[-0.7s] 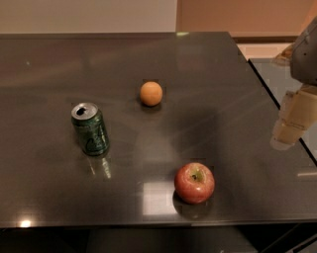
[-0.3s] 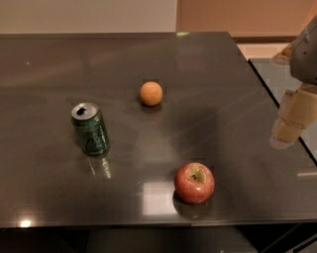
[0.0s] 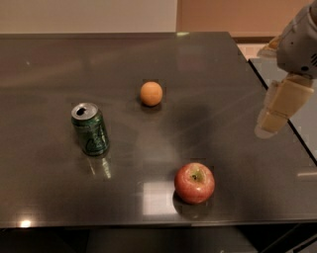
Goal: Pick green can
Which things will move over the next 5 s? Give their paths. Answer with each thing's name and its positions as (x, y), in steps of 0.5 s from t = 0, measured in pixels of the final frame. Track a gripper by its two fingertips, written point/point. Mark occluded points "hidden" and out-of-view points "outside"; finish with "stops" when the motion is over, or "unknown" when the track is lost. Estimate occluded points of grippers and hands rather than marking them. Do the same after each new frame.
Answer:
green soda can: (91, 129) (91, 129) (91, 129) (91, 129) (91, 129) (91, 129) (91, 129) (88, 127) (88, 124) (91, 115) (100, 99)
robot gripper: (263, 134)/(261, 53) (222, 118)/(223, 44) (181, 115)/(183, 47) (148, 121)/(145, 57) (127, 130)/(118, 68) (111, 137)/(96, 77) (107, 140)/(88, 83) (98, 133)/(86, 98) (96, 127)/(86, 100) (100, 119)/(90, 91) (109, 104)/(99, 74)

